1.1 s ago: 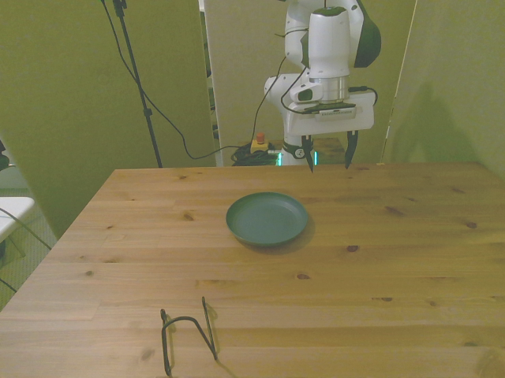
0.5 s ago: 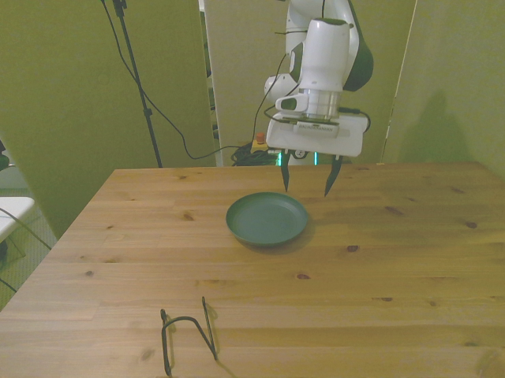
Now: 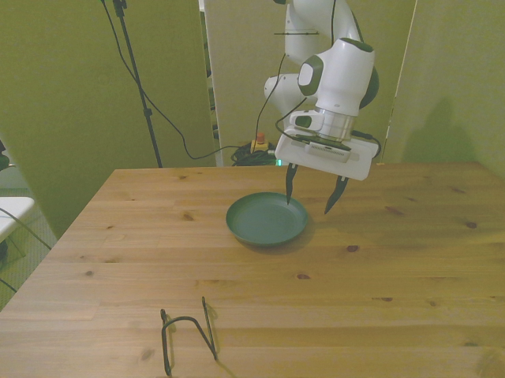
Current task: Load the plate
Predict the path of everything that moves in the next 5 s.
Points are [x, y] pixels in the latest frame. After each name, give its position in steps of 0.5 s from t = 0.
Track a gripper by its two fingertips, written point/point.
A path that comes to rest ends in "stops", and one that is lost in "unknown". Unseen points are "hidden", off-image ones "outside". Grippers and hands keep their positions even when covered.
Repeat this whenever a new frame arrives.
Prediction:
green plate: [267, 219] [267, 219] [267, 219] [267, 219] [267, 217] [268, 213] [274, 209] [296, 196] [319, 184] [268, 235] [259, 243]
robot gripper: [288, 205]/[325, 214] [287, 203]/[322, 214] [280, 207]/[314, 221] [280, 212]/[309, 224] [288, 214]/[308, 223] [297, 216]/[307, 220] [309, 212]/[312, 213] [332, 186]/[336, 188] [356, 161]/[360, 164] [305, 209]/[311, 213] [296, 215]/[302, 221]

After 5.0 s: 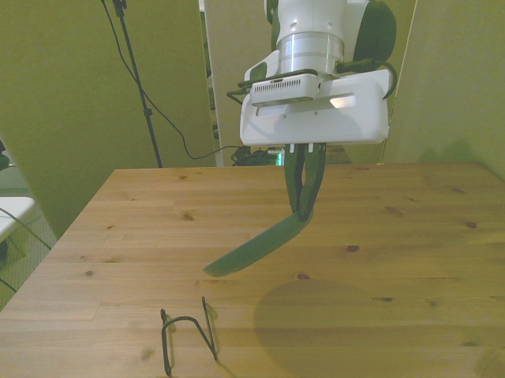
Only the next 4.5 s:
green plate: [259, 243] [205, 249] [180, 283] [167, 300] [161, 304] [151, 302] [148, 304] [149, 303] [166, 307] [181, 312]
robot gripper: [296, 215]/[302, 221] [245, 212]/[252, 220] [217, 245]/[225, 254] [201, 262]/[209, 271] [191, 268]/[199, 277] [183, 265]/[190, 273] [180, 267]/[187, 275] [175, 265]/[183, 272] [169, 267]/[184, 268] [166, 272]/[189, 265]

